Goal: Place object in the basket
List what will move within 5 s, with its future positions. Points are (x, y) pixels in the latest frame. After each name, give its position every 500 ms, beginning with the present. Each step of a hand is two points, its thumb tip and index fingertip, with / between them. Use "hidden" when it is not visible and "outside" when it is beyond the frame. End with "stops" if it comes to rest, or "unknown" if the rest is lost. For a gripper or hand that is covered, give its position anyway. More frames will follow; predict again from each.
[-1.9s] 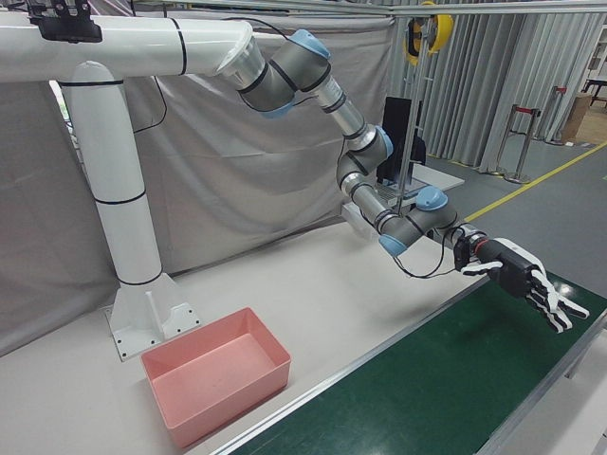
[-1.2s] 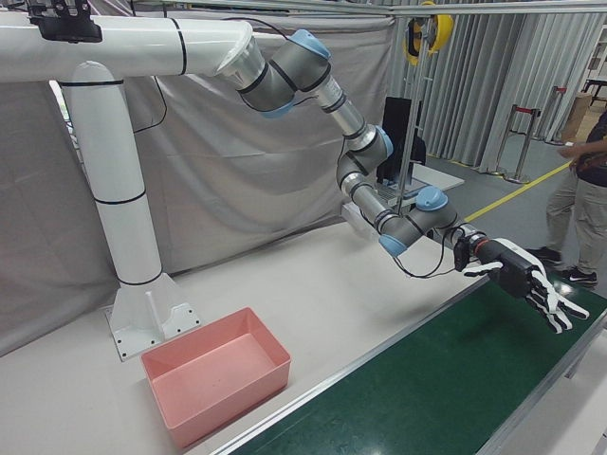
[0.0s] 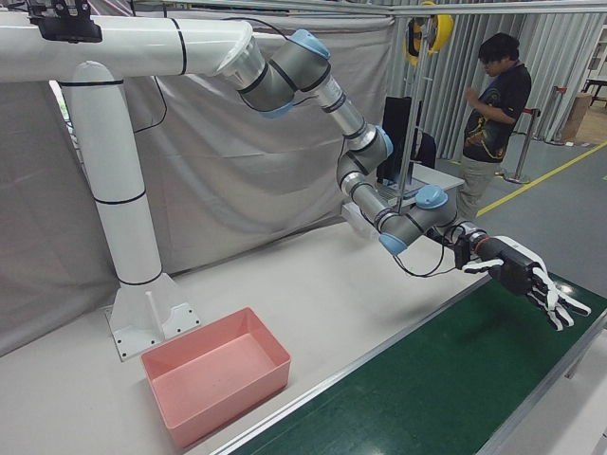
drink bottle with yellow cap: hidden hidden hidden hidden hidden hidden hidden hidden (267, 451) (293, 442) (319, 434)
five-fingered robot hand: (464, 269)/(589, 311) (463, 269)/(589, 312) (463, 268)/(590, 312) (462, 266)/(592, 310) (462, 264)/(594, 309) (463, 263)/(596, 309) (464, 262)/(598, 310) (465, 266)/(602, 315) (460, 274)/(598, 329) (433, 296)/(571, 370) (406, 318)/(544, 411)

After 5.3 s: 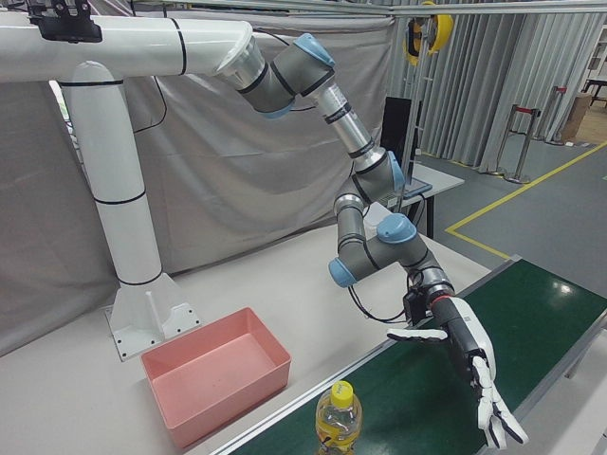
drink bottle with yellow cap: (338, 428) (358, 416) (378, 405) (396, 396) (401, 383) (405, 370) (362, 360) (294, 351) (226, 343) (220, 341) (214, 340)
five-fingered robot hand: (388, 333)/(525, 440) (379, 341)/(511, 447) (371, 348)/(496, 453) (367, 351)/(483, 453) (371, 358)/(449, 428) (377, 366)/(412, 396) (338, 356)/(352, 380) (277, 337)/(279, 373) (215, 318)/(206, 365) (211, 316)/(200, 356) (207, 315)/(195, 346)

